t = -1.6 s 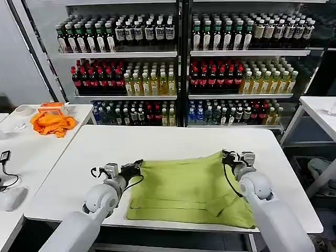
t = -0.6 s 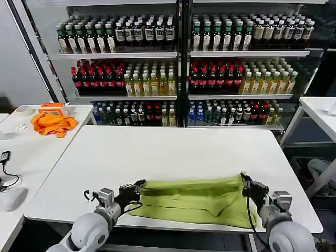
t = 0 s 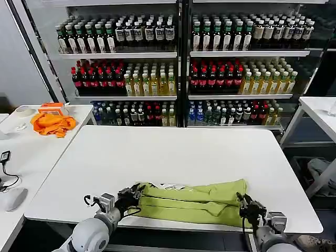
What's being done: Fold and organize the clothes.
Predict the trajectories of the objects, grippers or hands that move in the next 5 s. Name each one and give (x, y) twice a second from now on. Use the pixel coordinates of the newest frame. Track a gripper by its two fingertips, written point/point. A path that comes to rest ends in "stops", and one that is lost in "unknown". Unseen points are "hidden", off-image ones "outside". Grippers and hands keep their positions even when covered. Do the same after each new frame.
lime green T-shirt: (192, 204) (192, 204) (192, 204) (185, 202) (166, 198) (153, 195) (160, 195) (169, 195) stops
robot's left gripper: (135, 184)/(151, 189) (134, 188)/(151, 192) (145, 194)/(146, 194) (145, 194)/(146, 195) (131, 184)/(131, 184) (99, 173)/(99, 173) (131, 171)/(132, 170) (169, 178)/(171, 177) (181, 182)/(194, 178) (158, 180)/(173, 177) (135, 186)/(150, 184)

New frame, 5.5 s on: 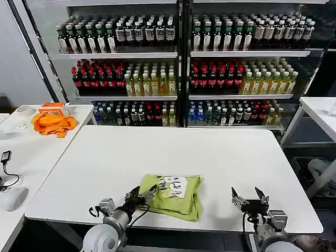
lime green T-shirt: (170, 197) (171, 197) (141, 187) (103, 174) (76, 166) (96, 176) (118, 179) (137, 180) (140, 182) (139, 181) (136, 181)
robot's left gripper: (143, 189)/(157, 187) (152, 189)/(154, 188) (154, 186)/(155, 185) (126, 174)/(126, 174) (70, 146)/(70, 146) (109, 171)/(110, 171) (143, 169)/(143, 169) (160, 170)/(177, 176) (156, 169)/(173, 172) (129, 168)/(146, 167) (120, 170)/(137, 169)
robot's right gripper: (232, 186)/(252, 186) (232, 185)/(252, 185) (232, 184)/(251, 184) (230, 182)/(250, 182) (223, 178)/(242, 178) (226, 180)/(245, 180) (228, 180)/(248, 180) (227, 180)/(247, 179) (203, 178)/(221, 177) (164, 172)/(179, 174) (155, 171)/(155, 171)

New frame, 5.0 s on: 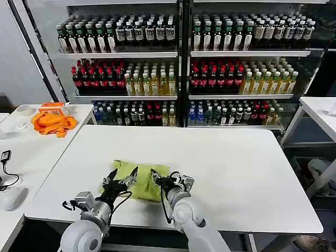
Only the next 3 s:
lime green T-shirt: (136, 181) (148, 177) (174, 167) (185, 164) stops
robot's left gripper: (120, 170)/(137, 169) (120, 170)/(137, 168) (123, 171)/(140, 169) (124, 172)/(141, 170) (123, 171)/(141, 171) (124, 173)/(143, 175) (122, 176)/(142, 179)
robot's right gripper: (155, 171)/(155, 171) (165, 165)/(165, 165) (191, 157)/(199, 157) (205, 146)/(221, 144) (222, 155)/(241, 153) (236, 174)/(257, 173) (237, 179)/(259, 177)

